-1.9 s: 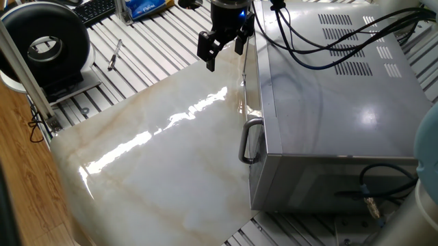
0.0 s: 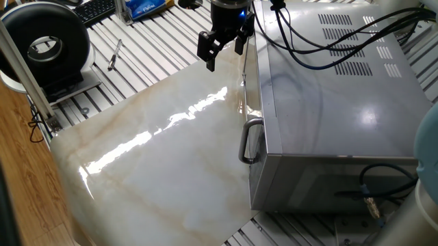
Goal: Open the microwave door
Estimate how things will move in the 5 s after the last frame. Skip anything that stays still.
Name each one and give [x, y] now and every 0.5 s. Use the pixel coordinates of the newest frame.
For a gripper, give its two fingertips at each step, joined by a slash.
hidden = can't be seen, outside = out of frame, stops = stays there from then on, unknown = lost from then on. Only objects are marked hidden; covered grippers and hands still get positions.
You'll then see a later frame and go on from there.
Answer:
gripper: [212, 70]/[238, 55] [212, 70]/[238, 55] [212, 70]/[238, 55] [224, 64]/[225, 64] [224, 63]/[224, 63] [222, 68]/[222, 68] [217, 83]/[217, 83] [216, 102]/[217, 101] [217, 113]/[218, 112] [223, 117]/[223, 116] [226, 118]/[229, 112]

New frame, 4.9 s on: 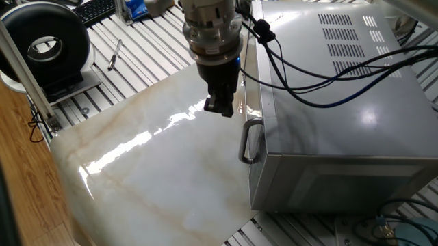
gripper: [226, 117]/[228, 114] [228, 116]/[231, 108] [228, 109]/[229, 107] [222, 113]/[225, 105] [223, 119]/[228, 107] [229, 125]/[234, 112] [237, 127]/[242, 113] [243, 129]/[247, 114] [243, 132]/[248, 117] [245, 133]/[250, 118] [248, 134]/[251, 121]

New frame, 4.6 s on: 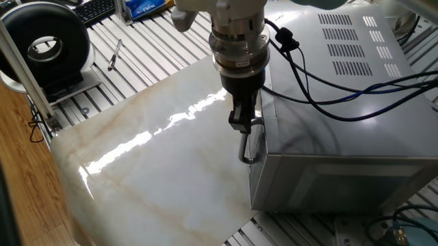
microwave door: [254, 92] [254, 92] [254, 92] [254, 92] [254, 92] [252, 92] [247, 92] [244, 91] stops
gripper: [246, 133]/[250, 118] [248, 134]/[251, 121] [250, 130]/[250, 127] [248, 127]/[248, 127] [247, 126]/[247, 125] [246, 124]/[246, 124] [240, 121]/[240, 120] [226, 123]/[229, 115] [224, 121]/[228, 104] [224, 119]/[227, 105] [223, 126]/[229, 109]

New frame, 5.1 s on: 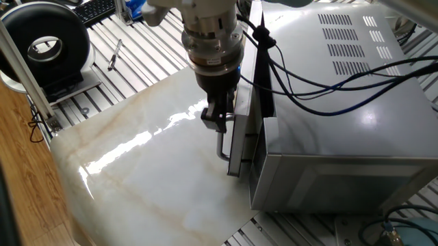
microwave door: [244, 91] [244, 91] [247, 91] [251, 92] [250, 92] [249, 92] [249, 92] [248, 91] [242, 91] [236, 89] [229, 87]
gripper: [222, 131]/[229, 112] [220, 132]/[228, 114] [229, 119]/[236, 101] [245, 101]/[249, 87] [259, 90]/[261, 82] [265, 87]/[265, 84] [267, 90]/[268, 89] [266, 92]/[266, 92] [257, 89]/[257, 89] [245, 85]/[245, 85] [233, 86]/[233, 86]

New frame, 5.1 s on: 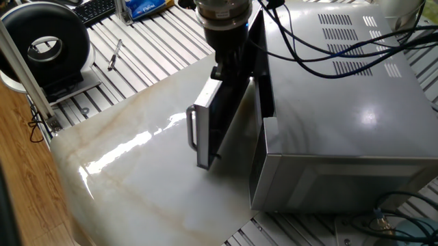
microwave door: [227, 87] [223, 85] [214, 82] [213, 81] [216, 83] [214, 82] [209, 80] stops
gripper: [232, 86]/[232, 86] [225, 85]/[225, 85] [224, 86]/[224, 86] [221, 89]/[221, 89] [212, 92]/[212, 91] [204, 90]/[204, 90] [203, 84]/[203, 84] [205, 75]/[206, 75] [204, 75]/[204, 75] [195, 78]/[195, 78] [197, 78]/[198, 77]

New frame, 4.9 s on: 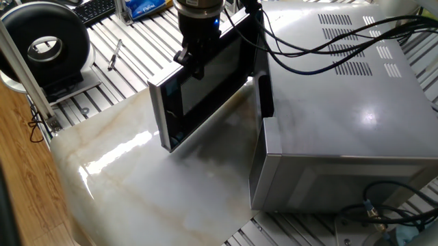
gripper: [196, 78]/[196, 78] [202, 77]/[203, 76] [205, 77]/[206, 77] [200, 80]/[200, 80] [205, 79]/[205, 79] [206, 77]/[206, 77] [198, 73]/[199, 72] [202, 63]/[202, 63] [217, 40]/[218, 40] [215, 22]/[215, 22] [212, 10]/[212, 10]

